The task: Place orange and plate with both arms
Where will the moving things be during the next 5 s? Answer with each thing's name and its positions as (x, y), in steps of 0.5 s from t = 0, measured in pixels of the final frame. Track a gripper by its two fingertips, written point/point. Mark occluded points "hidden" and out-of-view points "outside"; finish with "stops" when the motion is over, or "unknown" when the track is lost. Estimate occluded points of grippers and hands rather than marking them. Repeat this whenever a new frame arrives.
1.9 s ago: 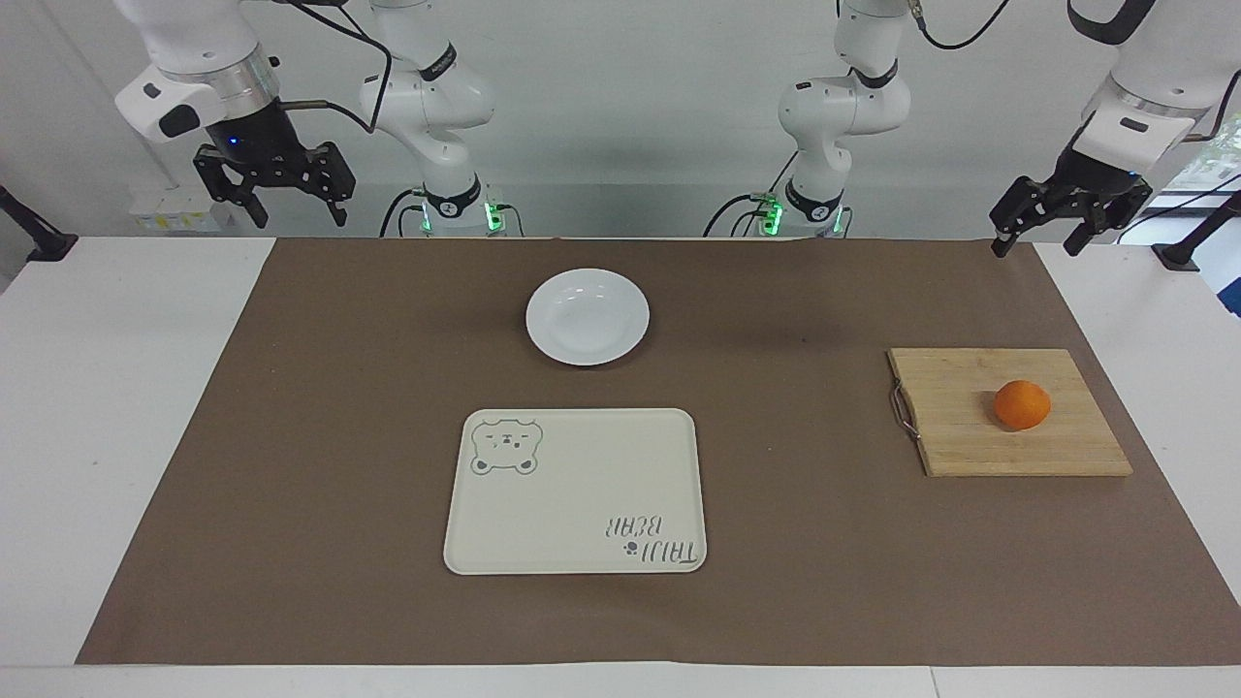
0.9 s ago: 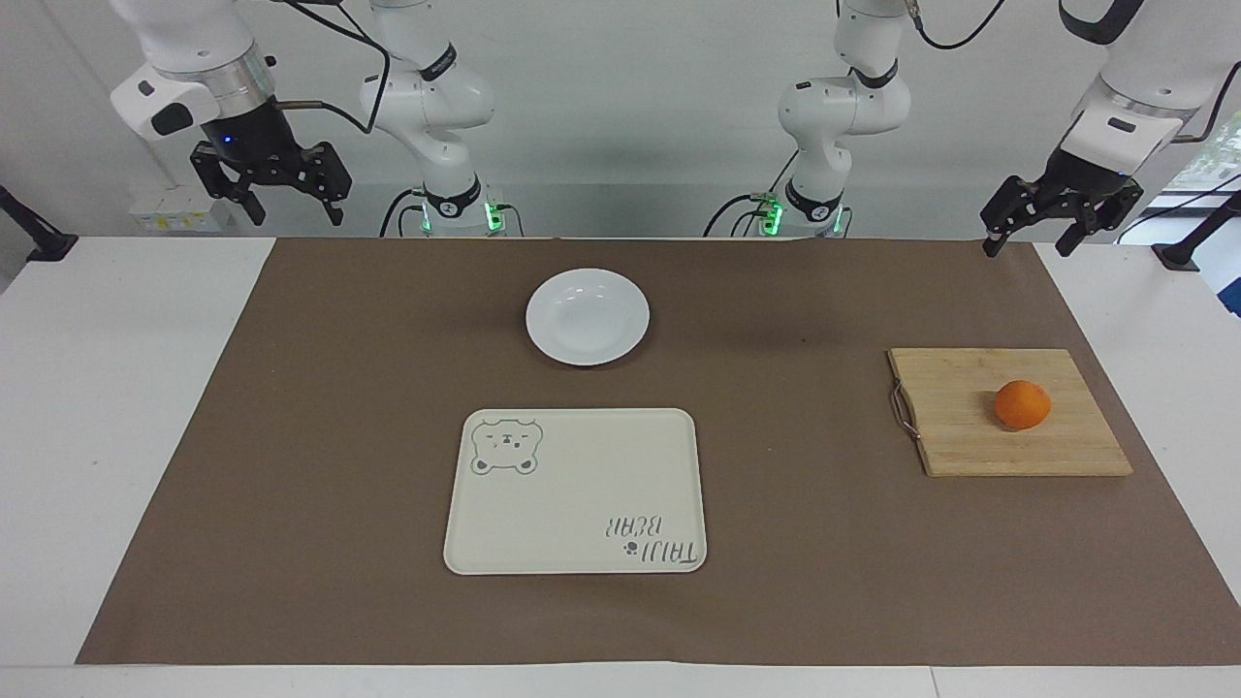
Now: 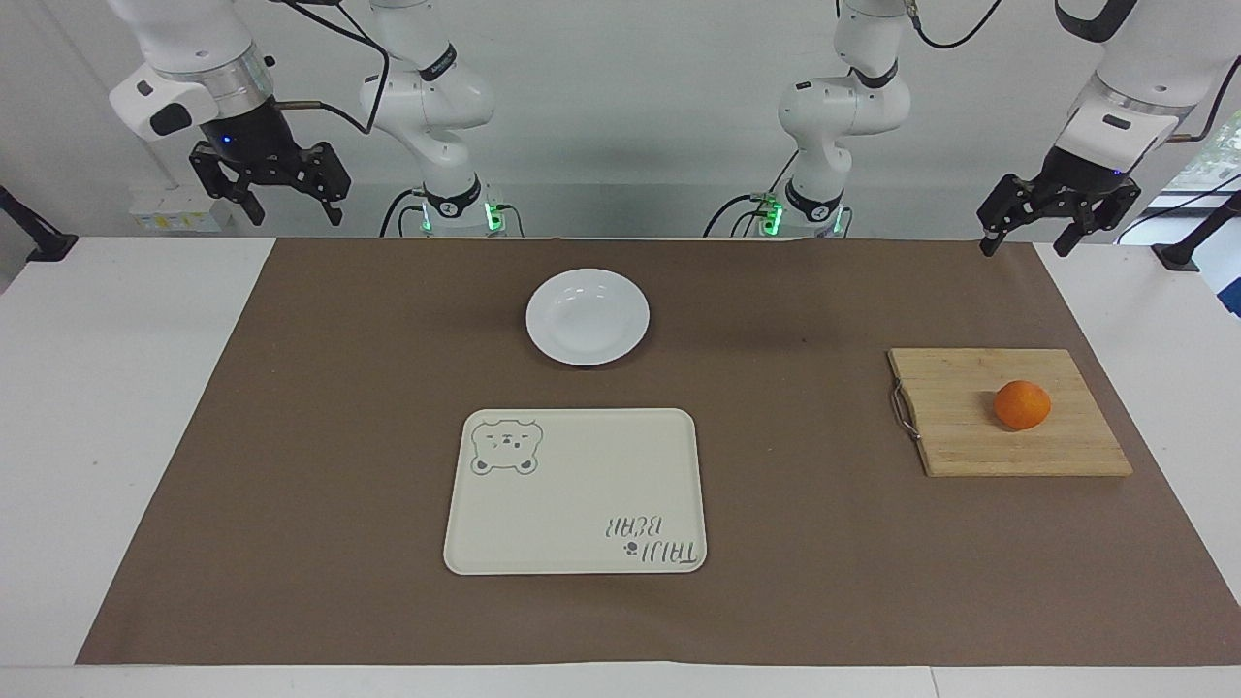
orange: (1022, 405) (1022, 405) (1022, 405) (1022, 405) (1022, 405) (1023, 405) (1022, 405) (1018, 405) (795, 379) (660, 338) (608, 318)
robot's left gripper: (991, 249)/(1059, 249) (1029, 270)/(1099, 272) (1043, 325)/(1109, 328) (1036, 383)/(1096, 385) (1015, 409)/(1070, 411) (998, 406)/(1049, 406) (998, 407)/(1040, 409) (896, 409)/(942, 418) (706, 371)/(749, 382) (604, 316)/(644, 329) (580, 312)/(617, 327)

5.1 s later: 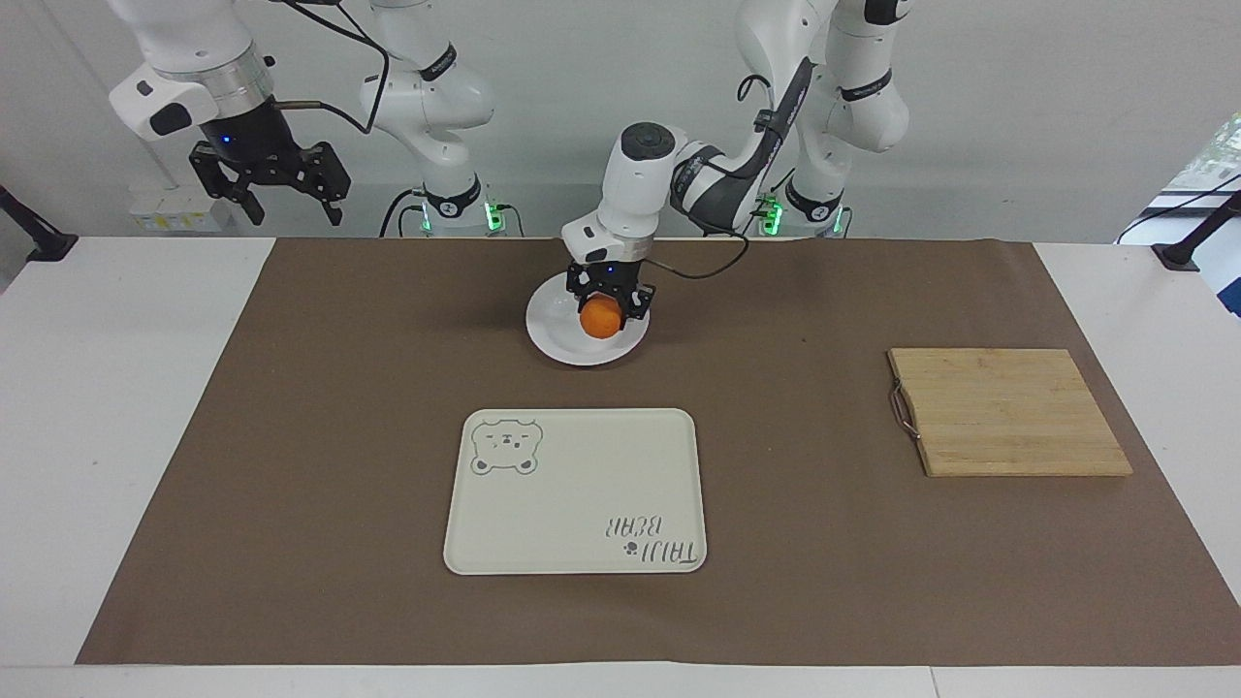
robot's left gripper: (579, 311)/(616, 326) (573, 310)/(614, 327) (573, 310)/(619, 328) (649, 334)/(698, 345) (792, 375)/(849, 383) (914, 328)/(982, 334) (956, 260)/(1027, 264) (953, 269)/(1024, 275) (943, 259)/(1012, 264) stops
robot's right gripper: (262, 219)/(334, 220) (262, 219)/(335, 220) (265, 218)/(338, 219) (299, 224)/(364, 218) (367, 268)/(421, 255) (422, 306)/(466, 283) (478, 324)/(517, 299) (491, 320)/(526, 299) (507, 326)/(536, 306) (521, 323)/(549, 304) (529, 321)/(556, 303)

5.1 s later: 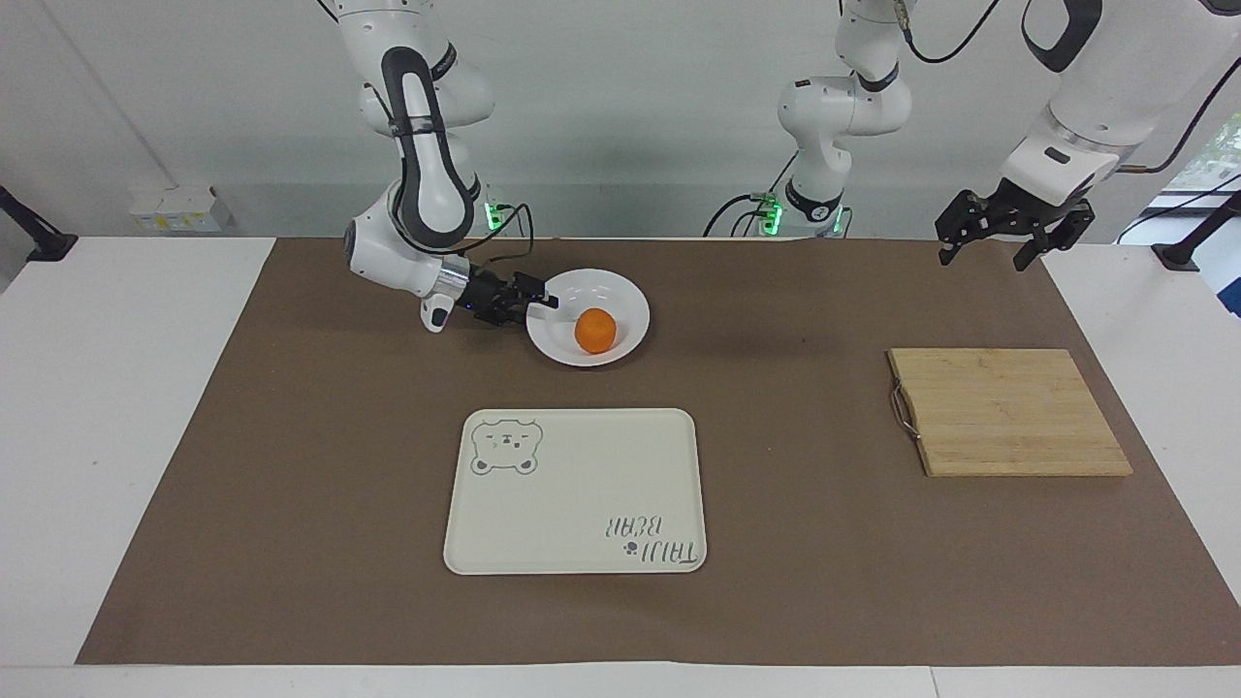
orange: (595, 332) (596, 332) (600, 333) (609, 339) (615, 361) (602, 421) (580, 473) (584, 477) (580, 481) stops
white plate: (587, 316) (588, 316) (595, 317) (603, 322) (608, 345) (595, 402) (576, 451) stops
robot's right gripper: (530, 321)/(555, 304) (544, 317)/(549, 314) (546, 316)/(548, 315) (556, 322)/(557, 321) (559, 341)/(560, 340) (547, 396)/(548, 396) (520, 447)/(521, 446) (523, 448)/(524, 447) (515, 453)/(524, 449) (466, 466)/(504, 447) (400, 432)/(456, 416)

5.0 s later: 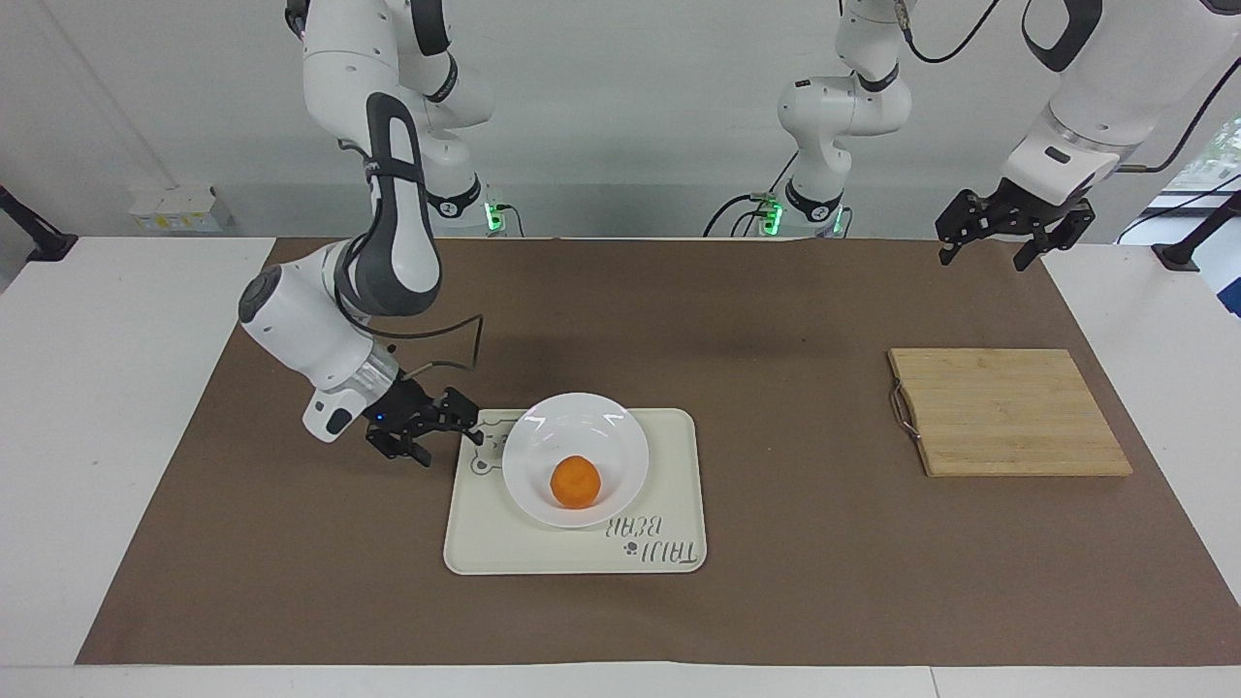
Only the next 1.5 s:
robot's right gripper: (400, 431)/(456, 415) (350, 340)/(408, 337) (281, 246)/(348, 247) (260, 211)/(334, 215)

